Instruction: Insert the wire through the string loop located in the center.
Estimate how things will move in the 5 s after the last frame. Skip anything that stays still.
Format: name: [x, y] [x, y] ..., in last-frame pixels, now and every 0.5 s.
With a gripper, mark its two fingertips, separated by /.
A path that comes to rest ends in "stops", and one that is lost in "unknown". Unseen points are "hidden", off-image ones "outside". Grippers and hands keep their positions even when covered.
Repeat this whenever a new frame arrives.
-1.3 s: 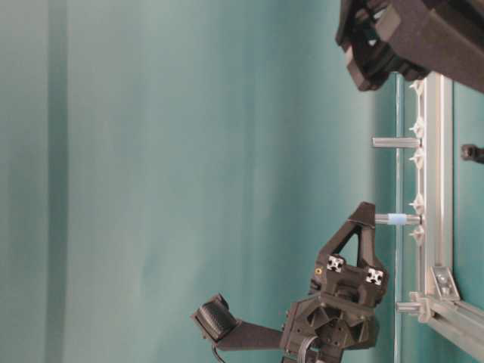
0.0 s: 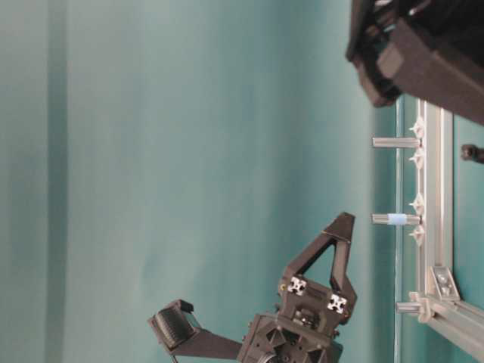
left gripper: [349, 213]/[348, 213] [357, 216]/[356, 216] [366, 218]/[364, 218] [374, 220]/[372, 220] [374, 220]/[373, 220] [374, 220]/[373, 220] [375, 220]/[373, 220] [375, 220]/[374, 220] [376, 220]/[374, 220] [379, 223]/[377, 223] [384, 227]/[382, 227]

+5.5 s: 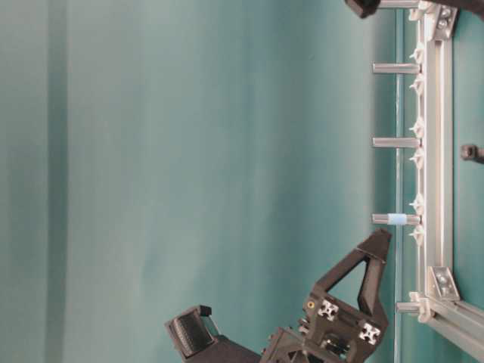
left gripper: [387, 230]/[386, 230] [387, 230]/[386, 230] [387, 230]/[386, 230] [387, 230]/[386, 230] [388, 230]/[386, 230] [388, 230]/[386, 230] [389, 230]/[387, 230] [385, 237]/[383, 237] [380, 268]/[377, 268] [397, 273]/[393, 271] [457, 241]/[452, 239]

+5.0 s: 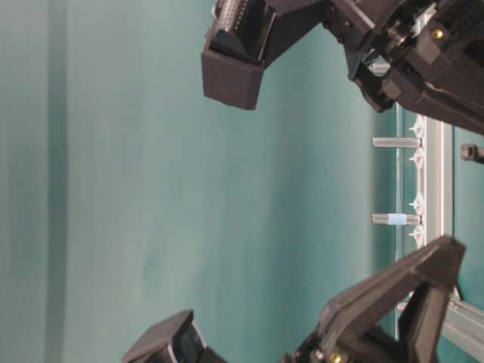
left gripper: [457, 241]/[451, 239] [469, 238]/[464, 235] [480, 251]/[473, 234] [482, 252]/[480, 229] outside outside outside outside outside outside outside

